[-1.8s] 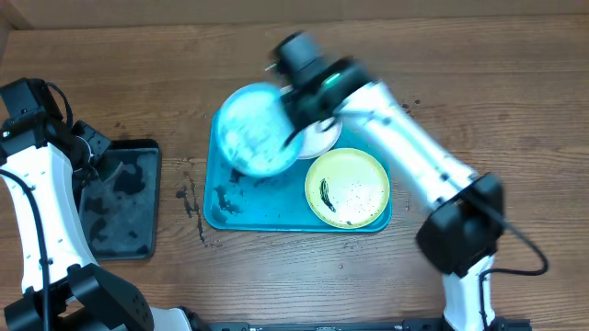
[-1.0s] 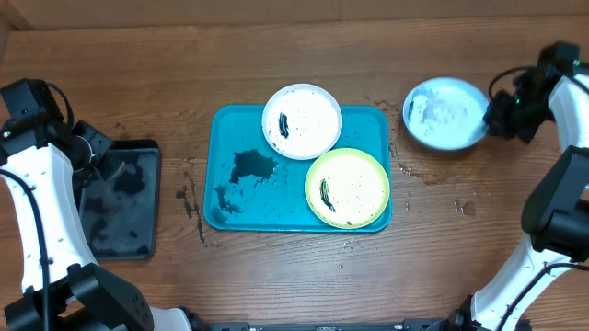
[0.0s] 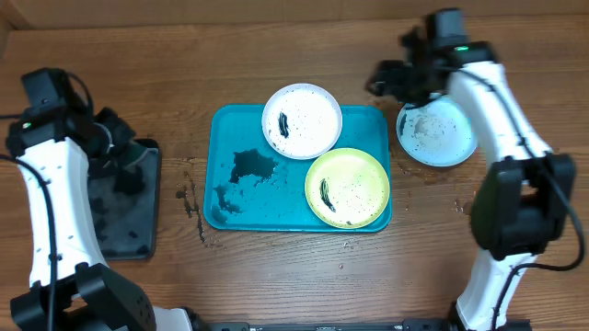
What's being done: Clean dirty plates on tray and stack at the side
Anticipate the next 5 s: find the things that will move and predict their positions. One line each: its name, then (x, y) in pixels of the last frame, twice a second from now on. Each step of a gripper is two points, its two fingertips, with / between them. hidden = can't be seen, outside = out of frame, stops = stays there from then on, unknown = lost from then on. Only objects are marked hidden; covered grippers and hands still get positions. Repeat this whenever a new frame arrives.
white plate: (302, 121) (302, 121) (300, 121) (291, 126) (272, 142) (258, 158) (257, 166) (259, 162) stops
dark green sponge: (133, 154) (152, 148) (156, 146) (156, 146) (182, 132) (216, 132) (247, 156) (258, 173) (250, 160) (253, 159) (257, 166)
robot's left gripper: (126, 141)/(126, 141) (146, 133)/(146, 133) (147, 133)/(147, 133) (147, 133)/(147, 133) (162, 128)/(162, 128) (216, 122)/(216, 122) (247, 147)/(247, 147) (254, 165)/(255, 165) (224, 160)/(224, 160) (263, 146)/(263, 146) (254, 164)/(254, 164)
robot's right gripper: (363, 92)/(390, 97) (334, 115)/(353, 115) (339, 121)/(344, 122) (327, 132)/(332, 132) (319, 139)/(319, 139) (295, 165)/(295, 165) (298, 168)/(298, 168) stops

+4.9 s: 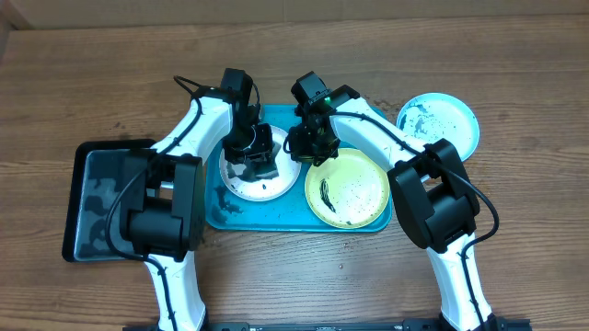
white plate: (260, 163) (262, 161) (266, 142) (256, 128) (255, 122) (254, 121) (306, 106) (362, 93) (389, 106) (416, 118) (438, 129)
dark green sponge: (264, 169) (230, 151) (172, 127) (109, 150) (91, 157) (91, 157) (98, 160) (105, 162) (108, 162) (112, 162) (116, 162)
robot's left gripper: (262, 162)/(262, 162) (216, 153)/(216, 153) (166, 117)/(166, 117) (88, 143)/(88, 143) (77, 147)/(77, 147) (78, 146)/(78, 146) (80, 147)/(81, 147) (97, 153)/(97, 153) (103, 153)/(103, 152) stops
robot's right gripper: (301, 165)/(301, 165) (303, 166)/(303, 166) (307, 140)/(307, 140) (279, 105)/(279, 105) (269, 101)/(269, 101) (270, 99)/(270, 99) (312, 110)/(312, 110) (429, 108)/(429, 108) (478, 135)/(478, 135) (460, 145)/(479, 155) (377, 145)/(396, 146)

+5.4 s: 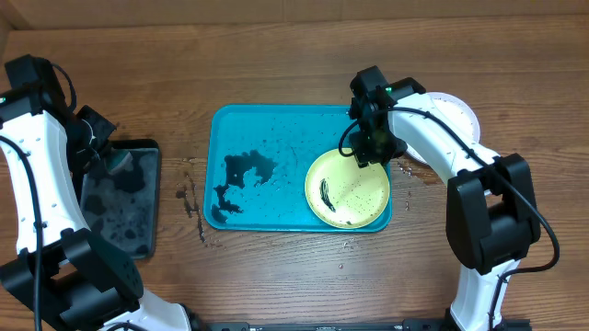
yellow-green plate: (347, 188) (347, 188) (333, 188) (324, 180) (316, 173) (300, 161) (285, 153) (291, 160) (292, 163) (292, 166) (291, 169)
dark green sponge: (118, 162) (120, 161) (122, 159) (158, 146) (193, 133) (236, 129) (268, 148) (290, 159) (295, 166) (283, 174) (276, 171)
robot's left gripper: (105, 151)/(106, 151) (107, 150)/(107, 150) (109, 148)/(109, 148) (163, 129)/(163, 129) (194, 122)/(194, 122) (235, 118)/(235, 118) (263, 137)/(263, 137) (290, 150)/(290, 150) (293, 157)/(293, 157) (284, 167)/(284, 167) (259, 153)/(260, 153)
robot's right gripper: (362, 167)/(381, 161) (368, 180)/(386, 175) (365, 183)/(372, 182) (353, 182)/(367, 182) (355, 180)/(356, 180) (337, 166)/(337, 166) (326, 164)/(326, 164) (331, 167)/(331, 167) (333, 171)/(333, 171) stops

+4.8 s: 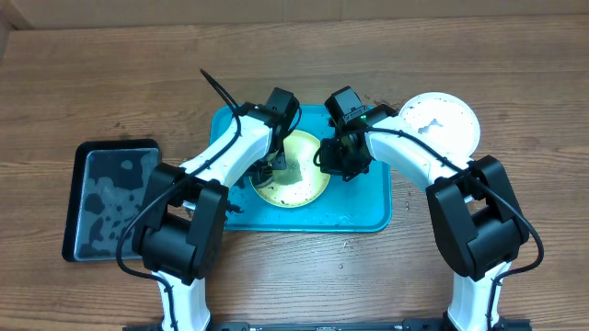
yellow-green plate: (290, 169) (292, 169) (291, 170) (293, 170) (291, 131) (268, 113) (278, 109) (284, 100) (284, 95) (284, 114) (285, 128)
dark green sponge: (263, 177) (296, 162) (275, 173) (262, 163) (183, 133) (132, 175) (118, 202) (110, 213) stops
robot's left gripper: (253, 169)/(254, 169) (298, 153)/(299, 153) (277, 169)/(278, 169) (248, 144)/(248, 144) (189, 119)/(189, 119) (119, 164)/(119, 164) (101, 195)/(102, 194) (95, 202)/(109, 188) (87, 176)/(116, 140) stops
robot's right gripper: (331, 174)/(331, 174) (332, 175)/(332, 175) (332, 175)/(332, 175) (333, 177)/(333, 177) (332, 133)/(332, 133) (304, 105)/(304, 105) (306, 98)/(306, 98) (307, 93)/(307, 93) (307, 93)/(307, 93) (317, 100)/(317, 100) (314, 122)/(314, 122)

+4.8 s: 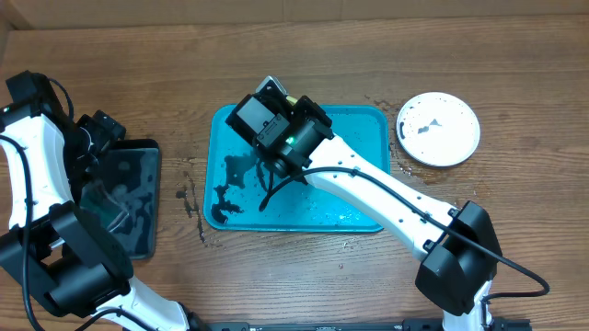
yellow-green plate: (286, 125) (283, 133) (281, 138) (281, 140) (281, 140) (284, 144) (280, 154) (260, 165) (264, 167) (267, 169) (269, 168)
dark green sponge: (108, 211) (108, 211) (108, 211) (108, 211) (111, 212) (112, 206) (109, 193) (112, 185) (176, 183) (240, 181) (262, 180)
robot's left gripper: (91, 175)/(118, 138) (93, 175)/(120, 137) (93, 204)/(116, 171) (90, 218)/(108, 190) (98, 218)/(108, 205) (100, 207)/(100, 206) (109, 187)/(109, 187) (112, 179)/(112, 179) (199, 156)/(199, 156) (259, 164)/(259, 164) (269, 167)/(269, 167)
robot's right gripper: (312, 115)/(312, 115) (326, 125)/(326, 125) (323, 131)/(323, 131) (323, 130)/(323, 130) (323, 130)/(323, 130) (323, 129)/(323, 129) (325, 152)/(325, 152) (300, 160)/(300, 160) (295, 174)/(295, 174) (301, 172)/(301, 172) (314, 163)/(314, 163)

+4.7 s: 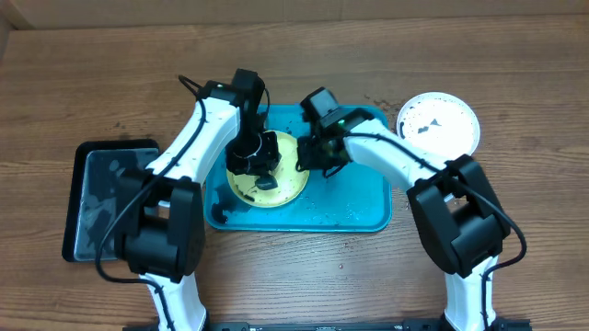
yellow-green plate: (268, 169) (270, 167) (272, 165) (274, 161) (270, 147) (263, 127) (265, 120) (266, 120) (268, 119) (270, 112) (275, 113)
dark green sponge: (266, 180) (259, 180) (252, 180) (238, 158) (165, 154) (120, 177) (123, 195) (119, 203) (117, 204) (129, 206) (129, 206)
robot's left gripper: (266, 173)/(266, 173) (278, 172)/(278, 172) (249, 180)/(249, 180) (238, 157)/(239, 157) (163, 133)/(163, 133) (116, 174)/(116, 174) (113, 195)/(113, 195) (110, 197)/(110, 197) (106, 204)/(115, 193) (98, 217)/(121, 185) (96, 210)/(122, 173)
robot's right gripper: (309, 166)/(309, 166) (315, 162)/(315, 162) (315, 163)/(315, 163) (315, 163)/(315, 163) (316, 139)/(316, 139) (281, 106)/(281, 106) (285, 102)/(285, 102) (286, 103)/(286, 103) (290, 103)/(290, 103) (295, 99)/(295, 99) (301, 97)/(302, 97)

